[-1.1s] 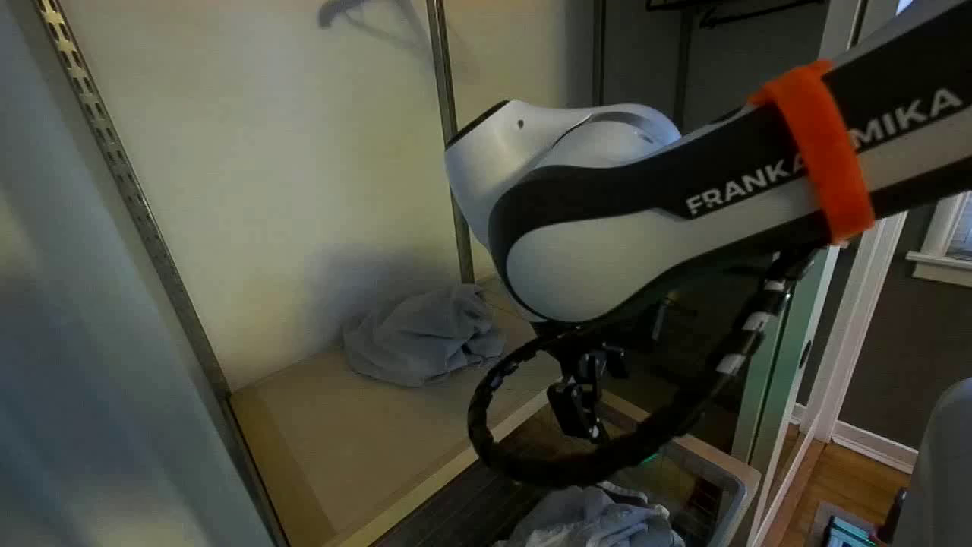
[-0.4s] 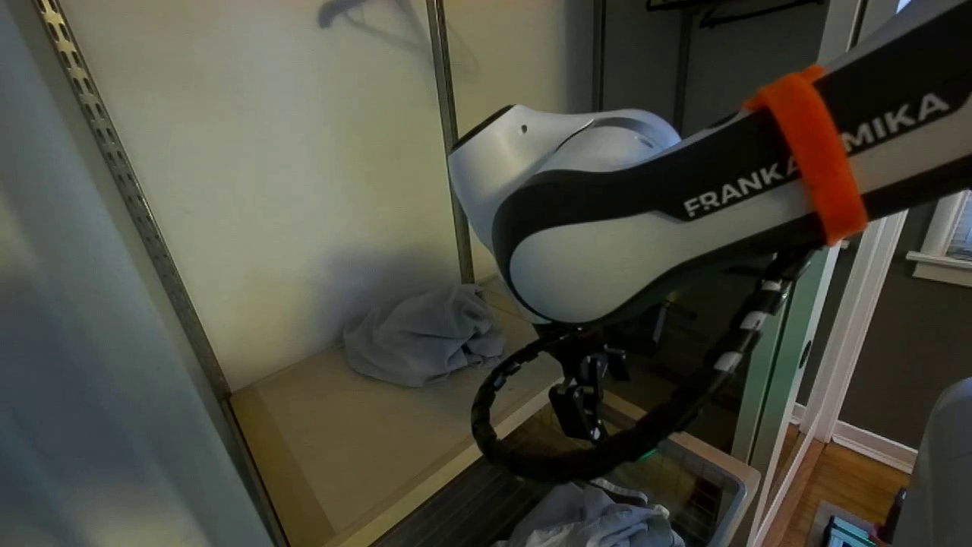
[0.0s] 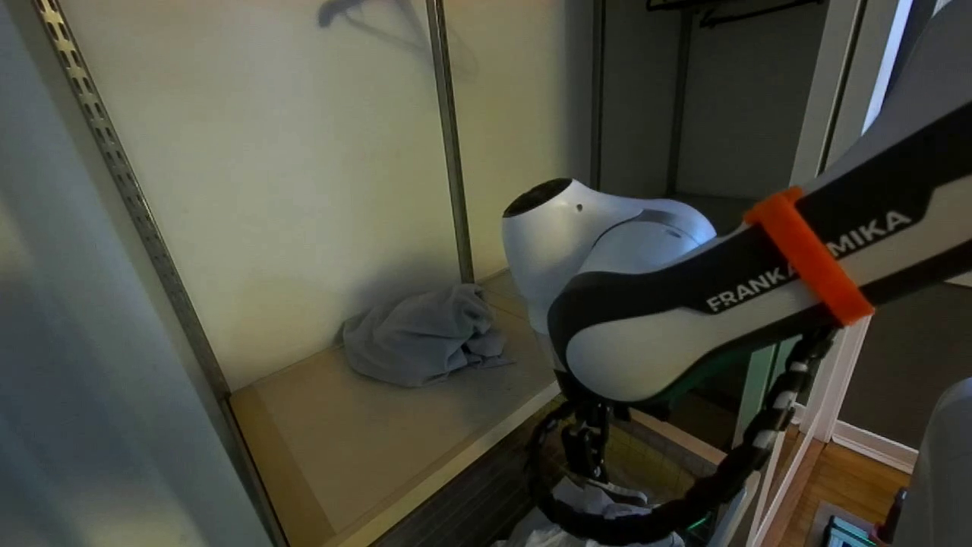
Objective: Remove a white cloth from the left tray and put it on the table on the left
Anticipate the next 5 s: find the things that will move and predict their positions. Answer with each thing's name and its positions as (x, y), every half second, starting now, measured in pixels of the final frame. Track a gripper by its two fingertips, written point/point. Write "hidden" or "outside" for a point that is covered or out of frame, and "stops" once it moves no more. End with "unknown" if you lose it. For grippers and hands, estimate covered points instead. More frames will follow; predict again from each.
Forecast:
white cloth: (582, 526) (582, 526) (582, 526) (582, 526) (582, 526) (582, 526) (582, 527) (576, 524) (560, 509) (540, 482) (520, 449)
gripper: (622, 418)/(603, 475) (598, 417)/(572, 464) (620, 450)/(596, 497) (625, 487)/(603, 534) (622, 491)/(600, 537) (621, 506)/(600, 545) (625, 530)/(617, 544) (602, 522)/(602, 523) (529, 441)/(528, 442) (519, 383)/(518, 383) (509, 351)/(507, 352)

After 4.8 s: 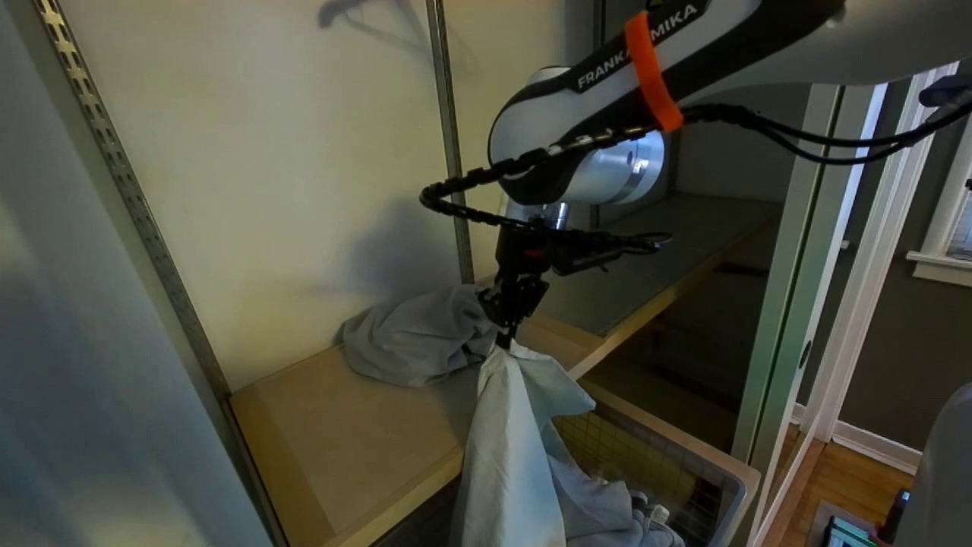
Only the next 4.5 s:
white cloth: (532, 463) (503, 429) (475, 394) (404, 327) (356, 288) (358, 305) (367, 337) (371, 355) stops
gripper: (506, 345)/(505, 346) (509, 353)/(508, 353) (432, 256)/(431, 256) (321, 119)/(319, 119) (276, 58)/(274, 58) (306, 171)/(305, 171) (374, 276)/(372, 277) (428, 344)/(426, 345) (433, 285)/(409, 298) (462, 191)/(420, 212)

